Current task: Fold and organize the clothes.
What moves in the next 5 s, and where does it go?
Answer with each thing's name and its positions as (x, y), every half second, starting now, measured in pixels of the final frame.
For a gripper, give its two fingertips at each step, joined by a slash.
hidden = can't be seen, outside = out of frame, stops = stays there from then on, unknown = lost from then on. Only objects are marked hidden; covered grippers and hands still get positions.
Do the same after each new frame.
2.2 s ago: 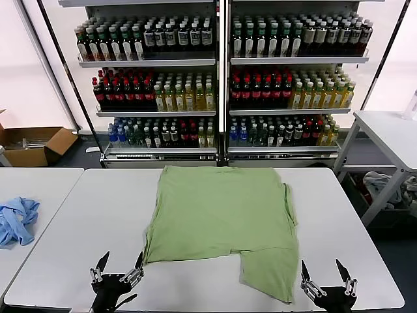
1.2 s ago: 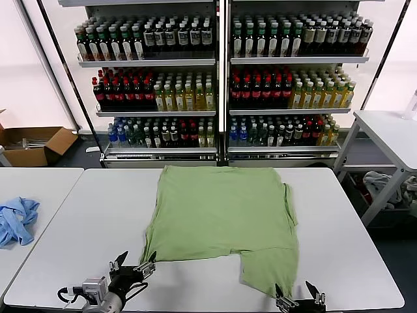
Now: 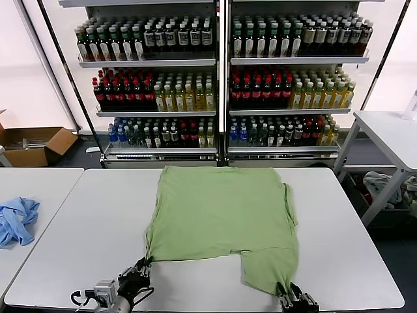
green T-shirt: (226, 217) (225, 213) (224, 209) (223, 199) stops
robot's left gripper: (149, 259)/(153, 259) (149, 254)/(150, 254) (146, 228)/(148, 228) (157, 204)/(158, 204) (160, 191)/(162, 191) (158, 190)/(163, 190) (143, 184)/(163, 185) (137, 188)/(163, 191) (143, 210)/(168, 214) (140, 212)/(163, 215) (137, 212)/(161, 214)
robot's right gripper: (286, 287)/(280, 288) (290, 271)/(288, 271) (295, 229)/(293, 230) (287, 197)/(285, 197) (282, 185)/(281, 186) (285, 178)/(276, 182) (298, 169)/(274, 175) (301, 181)/(275, 186) (304, 222)/(279, 225) (309, 227)/(284, 229) (311, 221)/(287, 222)

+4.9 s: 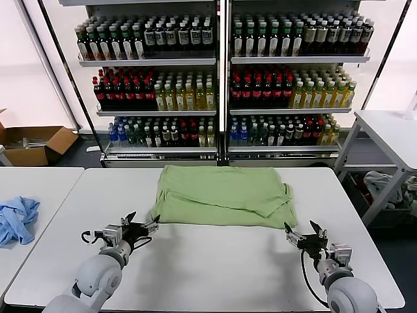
green T-shirt: (223, 196) (223, 196) (223, 196) (223, 196) (223, 197) (223, 197) (223, 199) (221, 209) (218, 220) (216, 231) (216, 244)
robot's left gripper: (137, 212)/(160, 214) (136, 213)/(159, 215) (135, 214)/(158, 216) (135, 213)/(158, 215) (142, 214)/(163, 216) (153, 215)/(162, 216) (159, 216)/(160, 216) (148, 221)/(149, 221) (139, 242)/(140, 242) (127, 265)/(129, 265) (125, 278)/(126, 278)
robot's right gripper: (311, 221)/(286, 222) (314, 218)/(289, 218) (314, 219)/(289, 219) (307, 220)/(287, 220) (299, 221)/(284, 221) (290, 223)/(285, 223) (291, 222)/(289, 222) (289, 228)/(288, 228) (289, 247)/(287, 247) (291, 270)/(289, 271) (296, 284)/(293, 284)

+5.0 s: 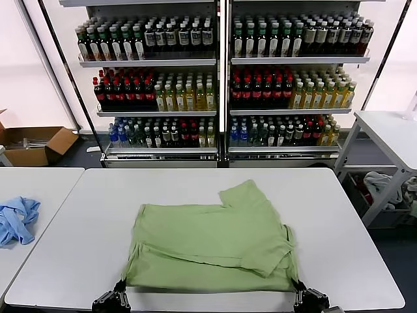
robot's left gripper: (125, 278)/(126, 278) (115, 276)/(131, 278) (114, 249)/(146, 253) (130, 214)/(158, 218) (134, 201)/(159, 205) (128, 199)/(151, 203) (130, 205)/(152, 208) (135, 207)/(151, 208) (144, 211)/(147, 212) (148, 210)/(149, 210) (147, 201)/(149, 201)
robot's right gripper: (296, 284)/(293, 284) (308, 280)/(290, 284) (308, 241)/(279, 246) (287, 193)/(263, 197) (270, 178)/(249, 183) (266, 177)/(246, 182) (265, 182)/(246, 187) (263, 186)/(247, 190) (256, 193)/(253, 194) (256, 190)/(255, 190) (257, 181)/(255, 182)

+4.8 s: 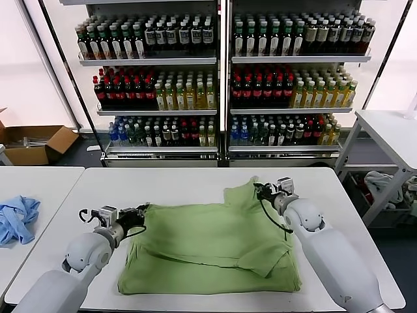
green T-shirt: (213, 246) (212, 246) (213, 247) (214, 248) (214, 248) (214, 248) (214, 248) (213, 249) (210, 252) (209, 256) (210, 261)
robot's left gripper: (148, 204)/(149, 204) (142, 203)/(143, 203) (140, 212)/(142, 213) (146, 211)/(147, 211) (149, 209)/(150, 210) (149, 209)/(150, 209) (148, 208)/(149, 208) (144, 208)/(145, 208) (139, 209)/(140, 210) (137, 217)/(138, 218) (136, 232)/(137, 233)
robot's right gripper: (256, 183)/(254, 183) (262, 186)/(261, 187) (265, 198)/(263, 198) (268, 186)/(255, 189) (257, 189)/(241, 192) (247, 192)/(243, 193) (249, 189)/(247, 190) (251, 181)/(250, 182) (260, 202)/(259, 203) (271, 228)/(269, 229) (276, 243)/(274, 244)

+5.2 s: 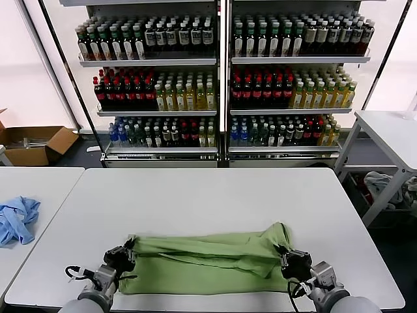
green T-shirt: (210, 263) (212, 263) (212, 263) (212, 263) (212, 263) (212, 263) (213, 263) (215, 263) (182, 256) (117, 244) (144, 247)
robot's left gripper: (134, 238)/(136, 238) (130, 239)/(139, 243) (115, 232)/(140, 241) (118, 235)/(148, 240) (120, 243)/(149, 243) (124, 254)/(152, 251) (136, 258)/(155, 255) (145, 255)/(149, 254) (111, 234)/(113, 234) (58, 208)/(61, 208) (132, 218)/(134, 218)
robot's right gripper: (276, 249)/(274, 250) (292, 246)/(283, 249) (325, 236)/(298, 238) (340, 221)/(308, 222) (352, 234)/(319, 235) (357, 237)/(325, 238) (359, 234)/(326, 235) (358, 229)/(325, 229) (354, 221)/(320, 222) (352, 217)/(319, 218) (353, 215)/(319, 215)

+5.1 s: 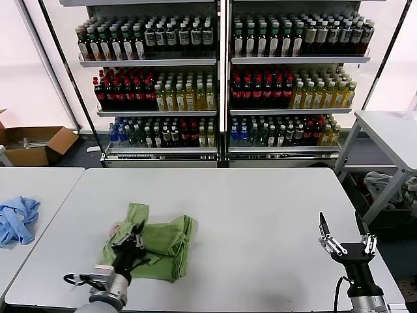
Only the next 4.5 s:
green T-shirt: (150, 248) (151, 249) (153, 249) (154, 249) (154, 249) (154, 249) (156, 249) (154, 248) (122, 235) (73, 215)
robot's left gripper: (143, 220)/(145, 221) (173, 227)/(175, 228) (182, 226)/(197, 232) (146, 216)/(174, 223) (113, 227)/(140, 227) (111, 239)/(136, 237) (119, 243)/(139, 241) (127, 241)/(133, 241) (95, 220)/(98, 219) (52, 182)/(55, 183)
robot's right gripper: (352, 214)/(319, 215) (351, 213)/(318, 214) (350, 211)/(316, 211) (352, 207)/(318, 207) (353, 204)/(319, 205) (353, 206)/(319, 206) (354, 206)/(320, 206) (354, 206)/(321, 206) (350, 203)/(317, 204) (348, 200)/(315, 201)

